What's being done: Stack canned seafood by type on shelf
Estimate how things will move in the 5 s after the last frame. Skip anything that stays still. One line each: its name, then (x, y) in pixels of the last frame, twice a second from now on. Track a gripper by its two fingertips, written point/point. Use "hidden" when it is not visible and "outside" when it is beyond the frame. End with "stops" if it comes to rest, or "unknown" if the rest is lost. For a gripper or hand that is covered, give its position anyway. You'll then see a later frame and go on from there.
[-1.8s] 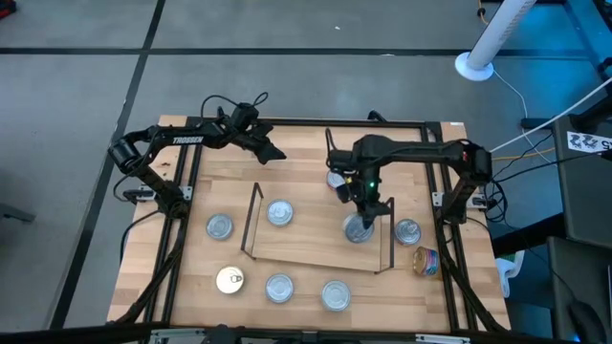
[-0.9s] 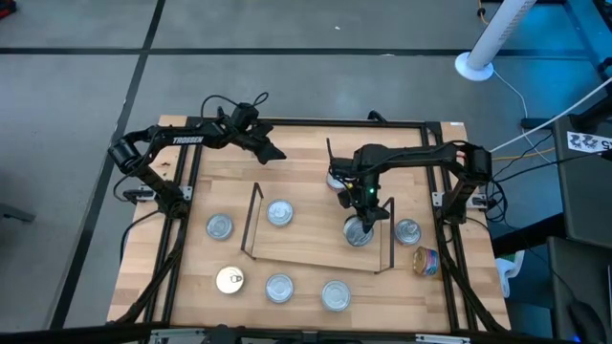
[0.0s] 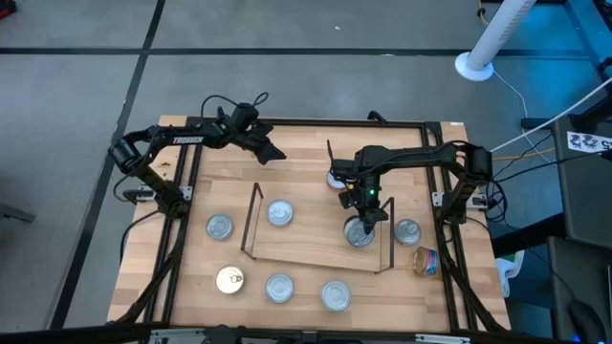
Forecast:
robot's right gripper: (367, 233)/(363, 229) (367, 231)/(364, 226) (368, 227)/(365, 219) (368, 225)/(366, 219) (369, 227)/(365, 217) (369, 229)/(365, 219) (371, 233)/(366, 223) (371, 233)/(366, 221) (364, 229)/(358, 217) stops

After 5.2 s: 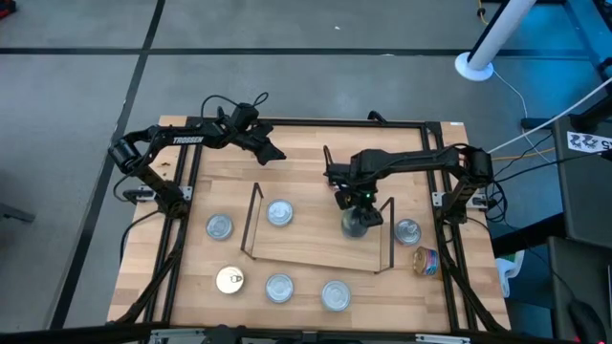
robot's right gripper: (364, 224)/(359, 211) (368, 229)/(362, 216) (372, 222)/(367, 208) (375, 225)/(370, 212) (364, 211)/(359, 196) (363, 177)/(361, 163) (370, 166)/(372, 153) (373, 166)/(379, 155) (374, 173)/(380, 163) (373, 177)/(379, 167) (374, 175)/(377, 170)

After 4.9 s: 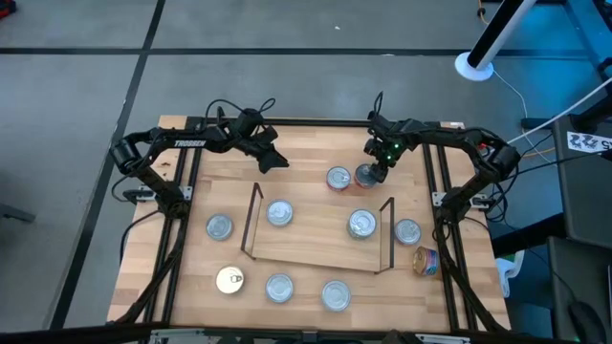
robot's right gripper: (374, 176)/(377, 170) (374, 174)/(374, 173) (374, 174)/(374, 174) (370, 169)/(370, 169) (369, 166)/(369, 166) (371, 162)/(371, 162) (371, 163)/(372, 162) (370, 164)/(370, 164) (371, 160)/(371, 160) (369, 160)/(369, 160) (364, 164)/(364, 164)

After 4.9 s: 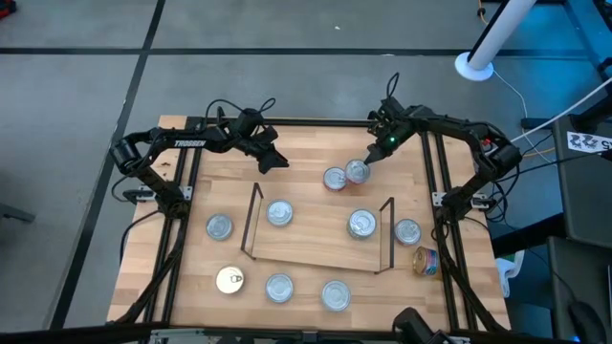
red-labelled can: (358, 172) (349, 184) (341, 200) (337, 215) (337, 221) stops
robot's right gripper: (365, 163)/(365, 163) (358, 173)/(358, 173) (345, 187)/(345, 187) (342, 205)/(342, 205) (342, 210)/(342, 210) (341, 209)/(342, 205) (331, 201)/(333, 195) (334, 167)/(339, 161) (339, 171)/(344, 166) (340, 175)/(345, 170) (341, 176)/(341, 175)

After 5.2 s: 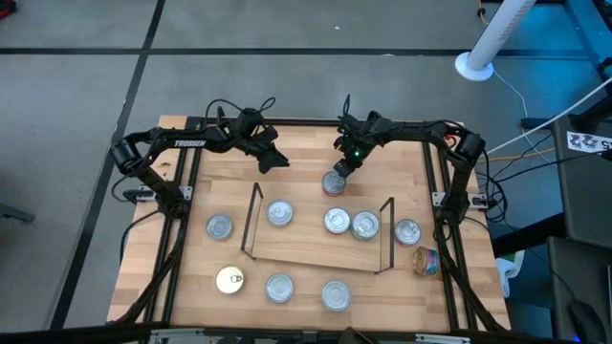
red-labelled can: (334, 183) (334, 185) (333, 185) (332, 184) (331, 183) (330, 185) (332, 192) (336, 213) stops
robot's right gripper: (341, 176)/(341, 176) (340, 177)/(340, 177) (340, 176)/(340, 176) (340, 173)/(340, 173) (338, 174)/(338, 174) (336, 176)/(336, 176) (338, 175)/(338, 175) (340, 200)/(340, 200) (341, 204)/(341, 204) stops

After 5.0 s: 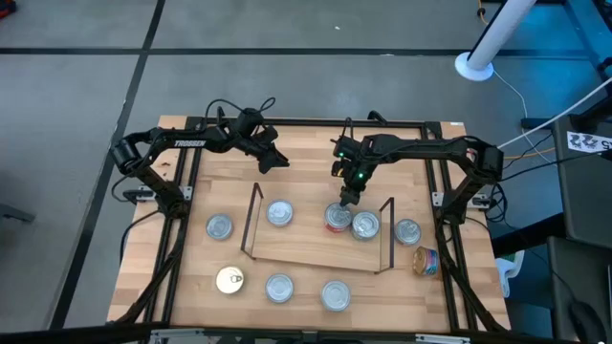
robot's left gripper: (289, 161)/(289, 165) (290, 156)/(291, 161) (276, 150)/(276, 157) (238, 171)/(241, 177) (221, 186)/(225, 191) (219, 207)/(224, 212) (223, 235)/(226, 241) (232, 259)/(230, 265) (259, 275)/(254, 283) (298, 287)/(294, 298) (313, 280)/(308, 290)
robot's right gripper: (341, 205)/(342, 202) (341, 204)/(343, 199) (338, 192)/(339, 186) (334, 186)/(335, 179) (332, 185)/(332, 178) (332, 201)/(331, 194) (336, 224)/(335, 215) (344, 252)/(343, 243) (351, 271)/(351, 260) (365, 293)/(367, 282) (362, 316)/(364, 306)

